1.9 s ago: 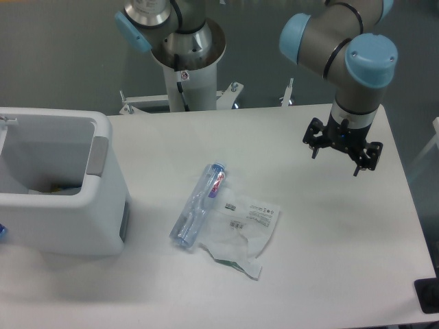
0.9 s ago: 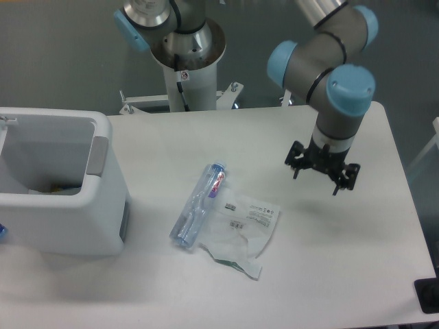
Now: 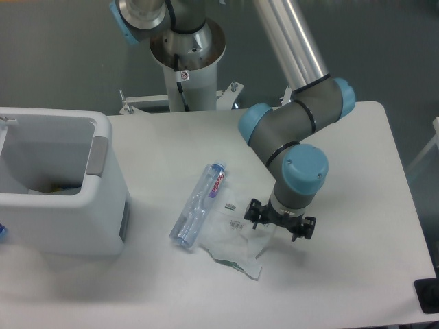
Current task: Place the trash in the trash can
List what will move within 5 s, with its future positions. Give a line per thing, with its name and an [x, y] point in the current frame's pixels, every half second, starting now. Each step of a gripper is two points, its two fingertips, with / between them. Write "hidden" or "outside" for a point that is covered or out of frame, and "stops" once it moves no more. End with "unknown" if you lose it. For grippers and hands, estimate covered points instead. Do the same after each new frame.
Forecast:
white plastic bag: [240, 233] [240, 233] [236, 234] [229, 234] [242, 243] [254, 249] [253, 256] [231, 252] [177, 231] [107, 207] [47, 187]
clear plastic bottle: [198, 206] [198, 206] [196, 205] [188, 202] stops
gripper: [294, 239]/[258, 228] [280, 241]/[245, 229] [271, 243]/[237, 232] [253, 239]/[253, 239] [263, 244]/[263, 244] [279, 246]/[279, 246] [280, 245]/[280, 245] [265, 237]/[265, 237] [213, 205]/[213, 205] [132, 172]/[132, 172] [76, 166]/[76, 166]

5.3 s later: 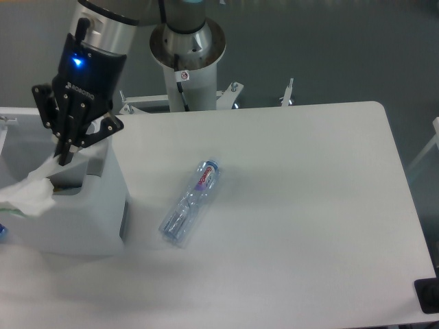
white plastic bag: [34, 184] [41, 178] [48, 181] [59, 191] stops
clear plastic bottle: [190, 203] [190, 203] [190, 203] [190, 203] [190, 203] [190, 203] [190, 203] [191, 204] [193, 206] [195, 211] [201, 231]
gripper: [64, 167]/[56, 163] [93, 159]/[44, 132] [184, 188]/[132, 171] [244, 223]/[196, 211] [228, 234]/[187, 224] [205, 230]/[169, 216] [196, 231]/[162, 217] [198, 232]/[165, 219] [197, 233]/[171, 223] [193, 240]/[177, 233] [205, 257]/[186, 251]

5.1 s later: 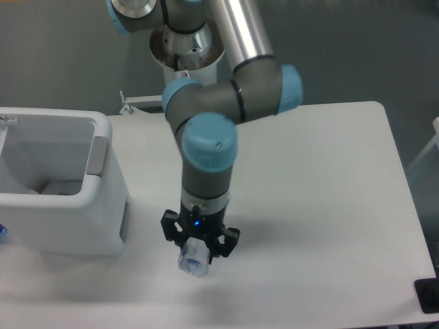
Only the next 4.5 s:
clear plastic bottle: [202, 233] [204, 238] [153, 203] [66, 177] [34, 165] [35, 166] [49, 173] [65, 182] stops
gripper: [207, 259]/[188, 254] [209, 276]/[183, 268] [156, 251]/[126, 235] [51, 209]/[23, 188] outside [5, 193]/outside [21, 183]/outside [82, 196]/[34, 158] [265, 215]/[215, 194] [323, 214]/[274, 203]

